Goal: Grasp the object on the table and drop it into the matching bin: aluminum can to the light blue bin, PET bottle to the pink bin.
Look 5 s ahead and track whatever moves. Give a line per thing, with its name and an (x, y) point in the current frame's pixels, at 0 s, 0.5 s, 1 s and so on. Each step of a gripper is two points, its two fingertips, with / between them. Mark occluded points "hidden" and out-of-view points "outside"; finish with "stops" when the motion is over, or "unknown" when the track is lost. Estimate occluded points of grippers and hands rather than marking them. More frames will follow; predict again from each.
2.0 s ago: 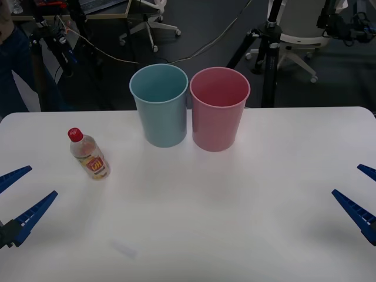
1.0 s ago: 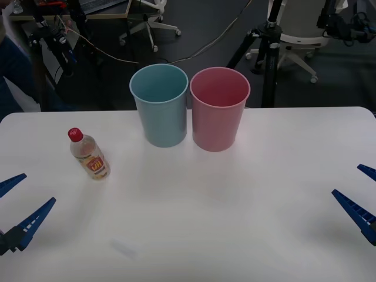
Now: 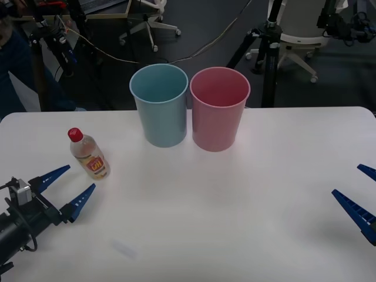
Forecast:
PET bottle with red cap: (90, 155) (90, 155) (90, 155) (89, 154) (88, 152) (80, 157) (76, 161) (87, 143) (116, 106) (145, 69) (177, 39)
robot's left gripper: (93, 184)/(70, 167) (98, 167)/(74, 152) (109, 160)/(85, 146) (107, 154)/(92, 146) (100, 150)/(94, 147) (91, 155)/(86, 151) (92, 162)/(87, 157) (103, 145)/(98, 140) (125, 116)/(119, 110) (162, 69)/(156, 63) (197, 36)/(191, 32)

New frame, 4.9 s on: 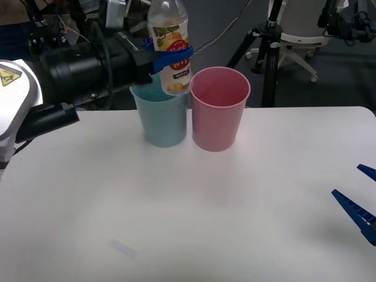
PET bottle with red cap: (170, 40) (195, 36) (215, 37) (226, 47) (228, 97) (219, 104) (221, 112) (222, 116) stops
robot's left gripper: (190, 43)/(184, 39) (210, 32)/(203, 29) (231, 40)/(224, 37) (238, 43)/(231, 40) (249, 42)/(222, 33) (254, 42)/(220, 31) (254, 40)/(220, 30) (240, 45)/(209, 31) (210, 55)/(186, 38) (167, 74)/(149, 51) (121, 101)/(105, 75)

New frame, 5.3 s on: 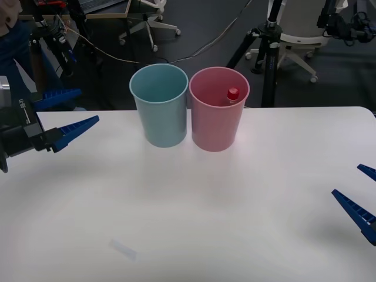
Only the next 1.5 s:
robot's left gripper: (98, 116)/(81, 91) (70, 143)/(52, 119) (58, 174)/(34, 151) (56, 191)/(31, 169)

